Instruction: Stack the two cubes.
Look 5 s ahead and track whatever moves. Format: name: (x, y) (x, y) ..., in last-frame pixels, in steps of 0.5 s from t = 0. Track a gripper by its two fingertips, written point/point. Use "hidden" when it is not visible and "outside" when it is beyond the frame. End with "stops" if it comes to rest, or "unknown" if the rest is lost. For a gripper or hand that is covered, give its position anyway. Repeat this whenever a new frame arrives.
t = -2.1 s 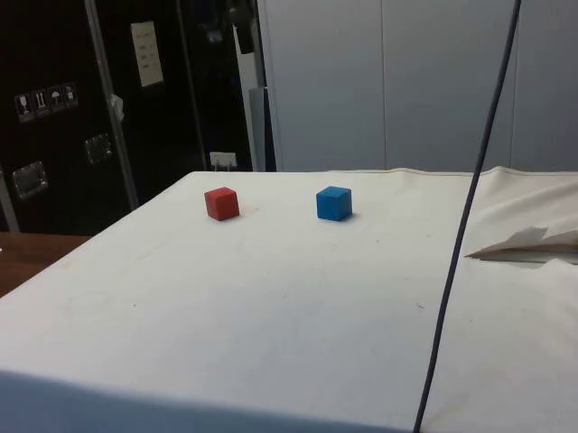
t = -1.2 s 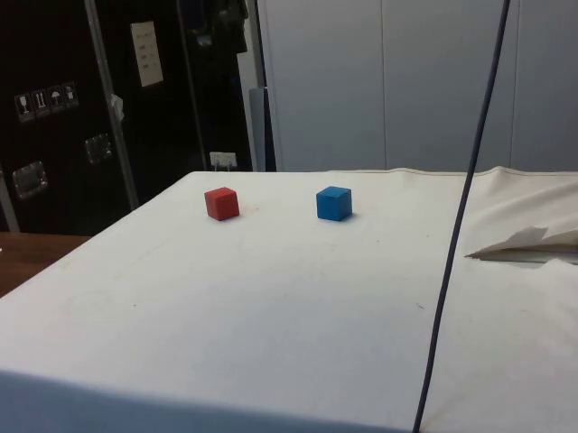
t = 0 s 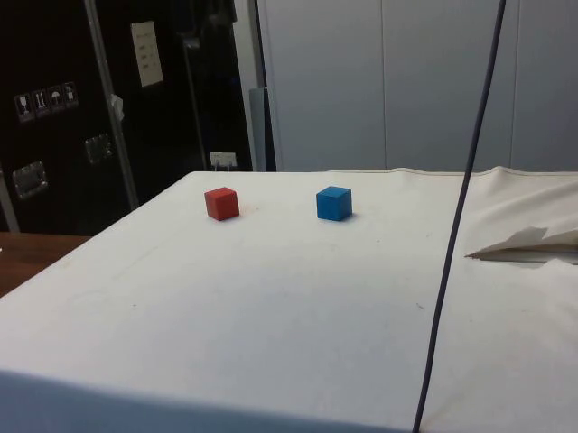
black two-finger gripper: (194, 68)/(227, 55) (186, 78)/(217, 65) (177, 87)/(207, 73) (166, 89)/(194, 76) (157, 87)/(184, 75) (159, 90)/(186, 79) (177, 106)/(200, 93) (188, 119)/(209, 105) (191, 130)/(213, 117) (193, 143)/(218, 130) (195, 155)/(224, 143)

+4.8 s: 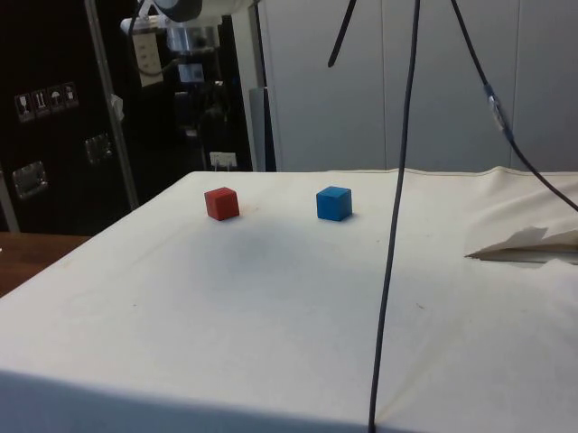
red cube: (221, 204) (221, 204) (221, 204) (221, 204) (221, 204) (221, 204) (221, 204) (221, 204) (223, 199) (226, 190) (228, 178)
black two-finger gripper: (194, 151)/(221, 138) (197, 162)/(227, 150) (201, 171)/(233, 161) (207, 180)/(238, 168) (203, 189)/(236, 177) (204, 198)/(237, 185) (207, 206)/(237, 193) (212, 209)/(234, 198) (215, 204)/(236, 193) (217, 195)/(237, 184) (220, 184)/(240, 173)

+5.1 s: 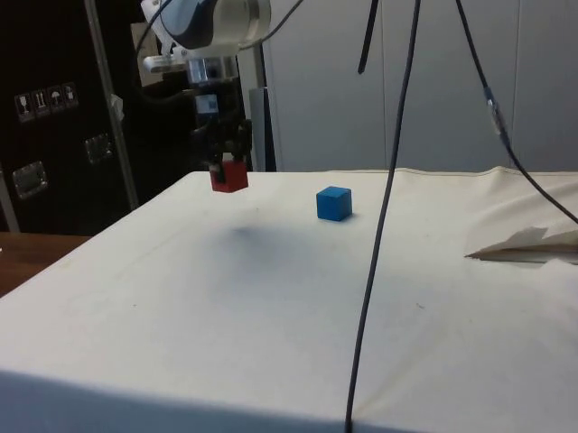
red cube: (228, 176) (233, 164) (239, 155) (248, 144) (269, 140) (287, 139) (302, 140) (311, 144) (319, 149) (329, 150) (331, 150)
black two-finger gripper: (220, 181)/(240, 170) (226, 170)/(244, 159) (232, 159)/(250, 148) (240, 147)/(258, 138) (262, 144)/(279, 134) (282, 143)/(297, 133) (298, 146)/(311, 134) (307, 150)/(320, 138) (316, 155)/(328, 143) (326, 155)/(337, 143) (328, 155)/(338, 143)

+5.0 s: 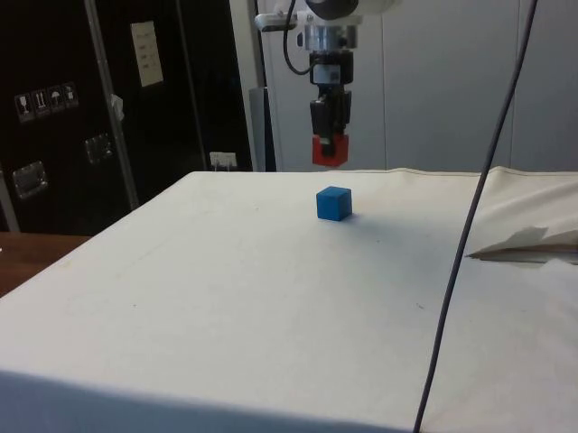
red cube: (331, 150) (329, 157) (334, 163) (333, 166) (333, 171) (334, 175) stops
black two-finger gripper: (328, 155)/(338, 143) (327, 163)/(336, 151) (332, 169)/(341, 157) (330, 172)/(340, 160) (331, 177)/(340, 164) (333, 181)/(341, 169) (329, 182)/(338, 169) (329, 183)/(338, 170) (327, 174)/(337, 162) (322, 158)/(335, 147) (318, 143)/(333, 132)

